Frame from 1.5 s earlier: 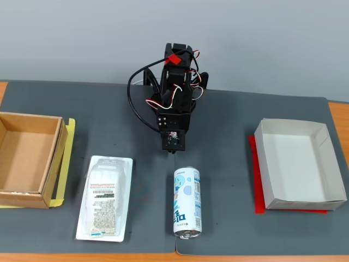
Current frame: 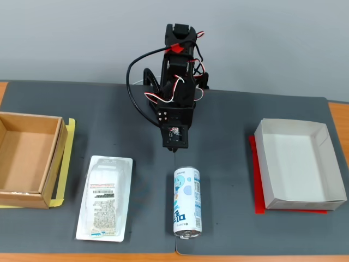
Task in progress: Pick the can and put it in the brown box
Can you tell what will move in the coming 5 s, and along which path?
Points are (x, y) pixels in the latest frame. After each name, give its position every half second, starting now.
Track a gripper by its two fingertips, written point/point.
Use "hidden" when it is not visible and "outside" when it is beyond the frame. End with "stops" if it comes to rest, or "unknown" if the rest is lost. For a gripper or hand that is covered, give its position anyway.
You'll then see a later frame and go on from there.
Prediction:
white and blue drink can: (187, 202) (187, 202) (187, 202) (187, 202) (187, 202) (187, 202) (186, 202) (186, 202) (184, 200) (181, 196) (177, 191)
gripper: (172, 152)/(172, 152) (188, 164)/(188, 164) (196, 176)/(166, 178) (203, 189)/(172, 189) (201, 197)/(172, 197) (200, 204)/(171, 204) (199, 209)/(171, 209) (198, 209)/(170, 209) (198, 211)/(183, 211) (199, 210)/(185, 210) (191, 201)/(176, 202)

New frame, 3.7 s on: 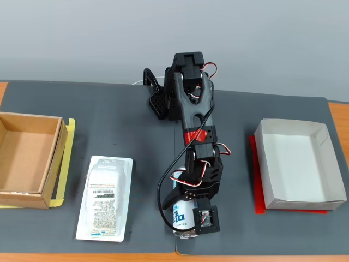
white and blue drink can: (186, 202) (183, 198) (179, 194) (165, 184) (107, 154) (66, 128) (38, 125) (23, 133) (16, 138) (14, 140) (10, 153)
gripper: (198, 209)/(172, 209) (198, 211)/(183, 211) (197, 211)/(182, 211) (179, 193)/(163, 195) (112, 164)/(95, 162) (68, 136)/(51, 129) (44, 137)/(28, 130) (25, 141)/(10, 134) (25, 147)/(10, 141) (24, 149)/(8, 143) (24, 149)/outside

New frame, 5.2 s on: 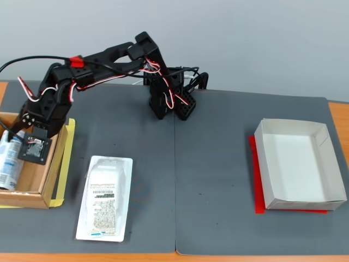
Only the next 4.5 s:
white and blue drink can: (9, 161) (18, 161) (22, 161) (20, 160) (10, 160) (16, 160) (19, 160) (16, 160) (13, 160) (11, 160)
gripper: (29, 149)/(15, 143) (49, 134)/(49, 134) (88, 130)/(87, 130) (147, 130)/(147, 130) (176, 146)/(176, 146) (178, 159)/(178, 159) (172, 163)/(172, 163) (172, 154)/(172, 154) stops

